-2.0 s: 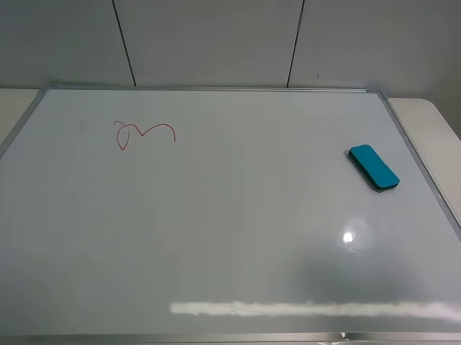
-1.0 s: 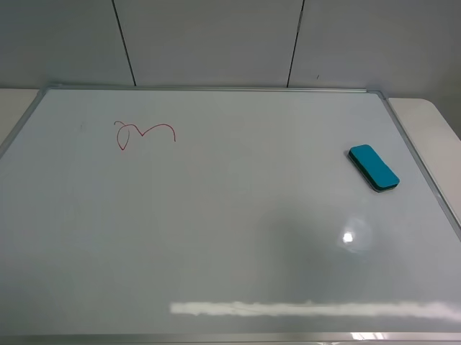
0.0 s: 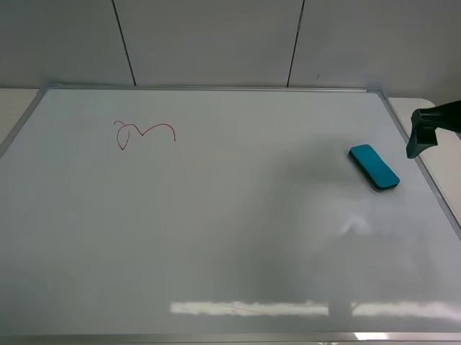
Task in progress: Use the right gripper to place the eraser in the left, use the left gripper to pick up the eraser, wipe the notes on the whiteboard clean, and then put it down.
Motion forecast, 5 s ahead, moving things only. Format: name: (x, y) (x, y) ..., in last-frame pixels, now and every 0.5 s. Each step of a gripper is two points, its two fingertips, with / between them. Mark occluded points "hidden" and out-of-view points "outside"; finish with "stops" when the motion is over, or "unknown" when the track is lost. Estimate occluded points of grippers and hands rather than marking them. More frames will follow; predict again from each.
blue whiteboard eraser: (374, 168) (374, 168) (374, 168) (375, 169) (332, 174) (277, 181) (189, 197) (104, 206) (88, 208) stops
right gripper: (409, 157)/(460, 161) (422, 154)/(460, 158) (390, 147)/(395, 148) (366, 168)/(370, 169) (322, 174)/(327, 175) (267, 181)/(272, 182) (179, 197)/(184, 198) (79, 195)/(84, 198) (67, 149)/(72, 152) (136, 92)/(142, 93) (227, 63)/(231, 64)

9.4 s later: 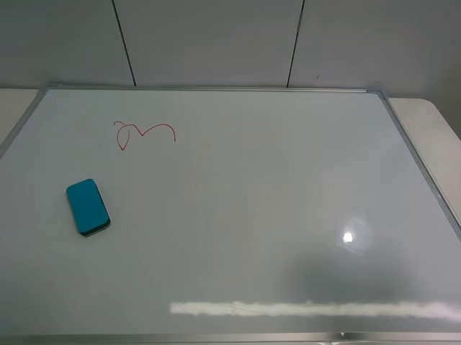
left gripper: outside outside outside outside (9, 174)/(73, 158) (25, 194)/(92, 176) (41, 205)/(104, 182) (46, 216)/(109, 194) (46, 218)/(109, 200) (50, 213)/(111, 197) (51, 213)/(112, 199)

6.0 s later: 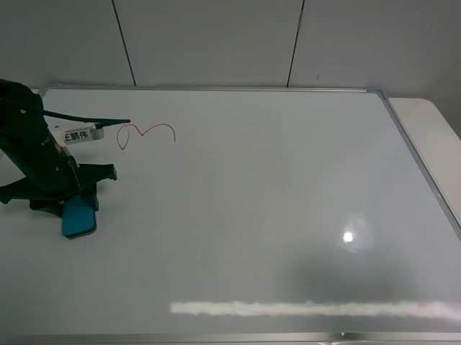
blue whiteboard eraser: (79, 211) (77, 177) (76, 144) (83, 128) (97, 128) (110, 135) (152, 145) (173, 152) (130, 144) (75, 133) (112, 137)
left gripper: (63, 217)/(97, 210) (61, 182)/(96, 178) (60, 146)/(95, 147) (69, 130)/(101, 132) (84, 129)/(112, 133) (97, 136)/(123, 139) (141, 145)/(167, 149) (162, 151)/(188, 157) (118, 145)/(145, 148) (63, 137)/(91, 136) (100, 140)/(127, 141)

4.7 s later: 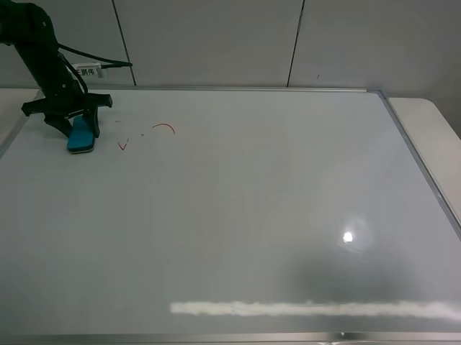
blue whiteboard eraser: (82, 134) (129, 139) (193, 149) (162, 127) (107, 119) (127, 124) (169, 133) (185, 138) (131, 127) (145, 132) (148, 136)
left gripper: (70, 137)/(97, 137) (118, 142)/(144, 144) (183, 148)/(208, 155) (152, 127)/(176, 132) (95, 121)/(121, 124) (115, 126)/(141, 129) (159, 132)/(183, 138) (174, 137)/(198, 144) (120, 127)/(145, 133) (135, 131)/(160, 137) (138, 135)/(162, 142)

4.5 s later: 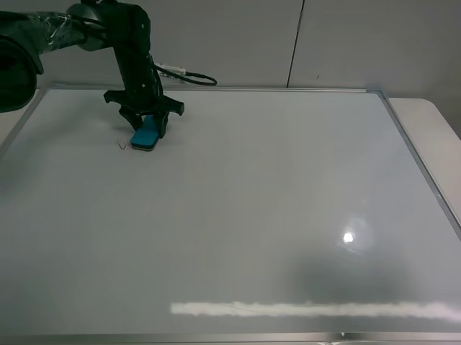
blue whiteboard eraser: (147, 132) (148, 136) (148, 140) (114, 144) (96, 165) (103, 162) (119, 145) (116, 159) (105, 172) (90, 161) (107, 174)
left gripper: (137, 132)/(161, 137) (138, 135)/(162, 142) (139, 139)/(163, 147) (103, 144)/(129, 151) (84, 165)/(111, 172) (92, 161)/(119, 170) (109, 145)/(135, 152) (104, 159)/(132, 166) (92, 172)/(120, 180) (74, 162)/(109, 165) (83, 172)/(125, 176)

